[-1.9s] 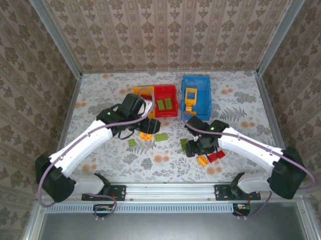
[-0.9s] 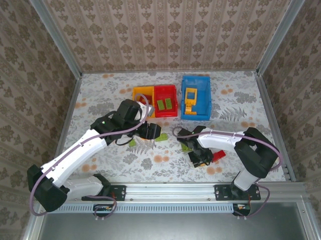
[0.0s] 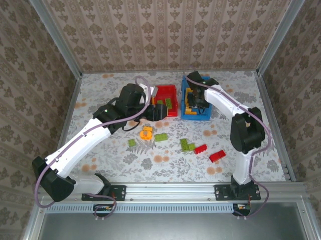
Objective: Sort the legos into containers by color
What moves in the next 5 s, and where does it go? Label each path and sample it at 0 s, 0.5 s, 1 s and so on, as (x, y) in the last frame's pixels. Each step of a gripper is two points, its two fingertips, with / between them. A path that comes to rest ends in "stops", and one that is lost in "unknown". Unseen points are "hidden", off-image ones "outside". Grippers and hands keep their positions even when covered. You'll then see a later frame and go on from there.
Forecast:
narrow red lego brick: (200, 149) (200, 149) (200, 149) (200, 149) (200, 149) (199, 149) hidden (140, 100) (139, 106) stops
robot's left gripper: (156, 108)/(166, 110) (152, 114)/(163, 116) (170, 130)/(178, 136) (196, 141)/(203, 150) (198, 144)/(204, 152) (200, 144)/(202, 147) (152, 92)/(156, 93) (139, 93)/(142, 94) (136, 98)/(144, 99) (134, 93)/(145, 94) (110, 120)/(122, 116)
robot's right gripper: (193, 106)/(198, 106) (192, 108)/(201, 108) (199, 111)/(210, 112) (229, 115)/(241, 121) (227, 116)/(239, 122) (225, 118)/(236, 123) (183, 113)/(195, 112) (163, 111)/(174, 110) (164, 111)/(175, 110) (162, 127)/(173, 123) (148, 137)/(158, 131)

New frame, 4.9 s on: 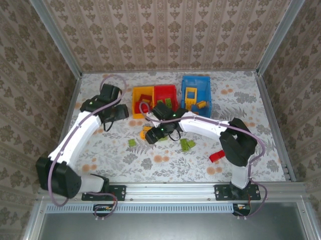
small orange lego brick: (148, 128) (148, 128) (149, 130) hidden (156, 131) hidden hidden (199, 112) stops
robot's left gripper: (112, 116)/(124, 113) (108, 121)/(120, 117) (109, 122)/(121, 118) (111, 121)/(123, 117) (114, 120)/(125, 117) (132, 119)/(143, 117) (162, 114)/(172, 116) (167, 118)/(177, 122) (184, 133)/(193, 140) (212, 153)/(219, 166) (211, 155)/(215, 161)
robot's right gripper: (149, 140)/(159, 133) (141, 129)/(152, 125) (144, 130)/(155, 127) (147, 130)/(156, 127) (152, 130)/(160, 128) (160, 121)/(169, 119) (192, 105)/(201, 106) (190, 108)/(202, 108) (201, 94)/(213, 96) (237, 108)/(250, 117) (235, 114)/(248, 123)

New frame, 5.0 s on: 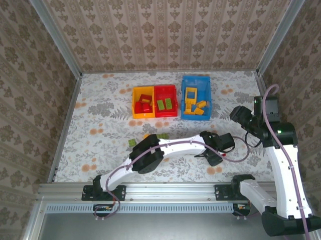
long green lego brick: hidden (184, 145) (184, 145) (184, 145) (184, 145) (185, 145) (185, 145) (173, 121) (169, 104) (167, 105) (166, 106)
robot's left gripper: (211, 155)/(215, 161) (198, 145)/(202, 150) (146, 104)/(152, 105) (136, 96)/(142, 96) (136, 98)/(147, 97) (138, 109)/(150, 109) (138, 117)/(150, 117) (142, 120)/(153, 121) (141, 121)/(153, 122) (144, 128)/(156, 131) (126, 136)/(140, 135)
robot's right gripper: (235, 114)/(248, 123) (229, 112)/(240, 118) (180, 109)/(191, 108) (164, 113)/(175, 111) (175, 132)/(186, 129) (178, 141)/(189, 139) (180, 144)/(187, 143) (170, 119)/(176, 118) (165, 101)/(171, 101) (165, 104)/(174, 103) (168, 127)/(179, 124)

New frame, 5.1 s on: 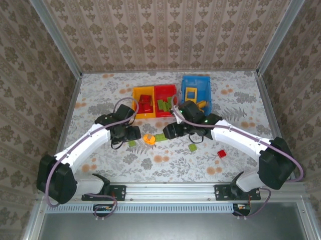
small green square lego: (132, 143) (132, 143) (133, 138) hidden hidden (171, 108) stops
robot's left gripper: (122, 139)/(136, 136) (126, 146)/(137, 142) (130, 139)/(134, 138) (156, 102)/(160, 102) (163, 102)/(171, 102) (147, 101)/(158, 100) (104, 136)/(116, 129) (101, 143)/(113, 136) (105, 139)/(117, 133) (141, 120)/(153, 119) (169, 116)/(180, 121)
robot's right gripper: (165, 132)/(175, 128) (157, 138)/(166, 133) (158, 134)/(167, 129) (176, 103)/(187, 104) (179, 104)/(189, 105) (159, 133)/(169, 126) (145, 144)/(153, 135) (146, 146)/(152, 137) (146, 144)/(150, 138) (181, 106)/(189, 105) (189, 107)/(197, 107)

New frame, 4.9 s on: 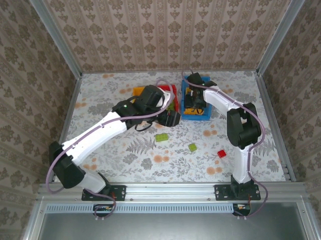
small red square lego: (221, 154) (221, 154) (221, 154) hidden hidden hidden hidden hidden hidden (142, 95) (142, 95)
robot's left gripper: (167, 115)/(178, 119) (174, 121)/(184, 127) (201, 137)/(210, 147) (215, 148)/(223, 163) (218, 150)/(222, 156) (208, 145)/(211, 149) (158, 102)/(164, 103) (136, 97)/(142, 96) (135, 95)/(145, 94) (127, 104)/(141, 101) (115, 125)/(129, 120)
robot's right gripper: (188, 106)/(195, 106) (190, 100)/(200, 100) (222, 100)/(235, 105) (239, 111)/(252, 121) (237, 113)/(250, 122) (233, 105)/(245, 112) (185, 110)/(196, 108) (165, 119)/(176, 115) (165, 128)/(177, 122) (164, 146)/(173, 132) (159, 140)/(166, 130)

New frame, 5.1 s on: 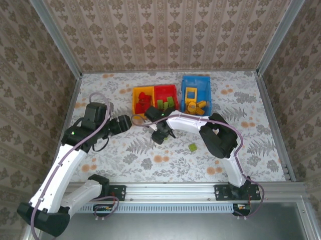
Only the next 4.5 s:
long green lego brick: (161, 137) hidden hidden (163, 100) stops
small green square lego: (193, 147) (193, 147) (193, 147) (193, 147) (193, 147) (193, 147) (193, 146) hidden hidden (160, 96)
robot's left gripper: (115, 126)/(129, 122) (126, 125)/(137, 121) (140, 116)/(151, 113) (141, 117)/(153, 114) (155, 130)/(166, 134) (159, 136)/(170, 142) (155, 135)/(167, 140) (131, 111)/(144, 110) (129, 102)/(142, 99) (129, 96)/(142, 94)
robot's right gripper: (159, 139)/(165, 131) (164, 122)/(168, 119) (159, 92)/(165, 92) (161, 94)/(170, 94) (185, 128)/(197, 127) (188, 148)/(199, 146) (190, 146)/(195, 145) (163, 99)/(168, 99) (160, 91)/(167, 91) (159, 88)/(168, 88)

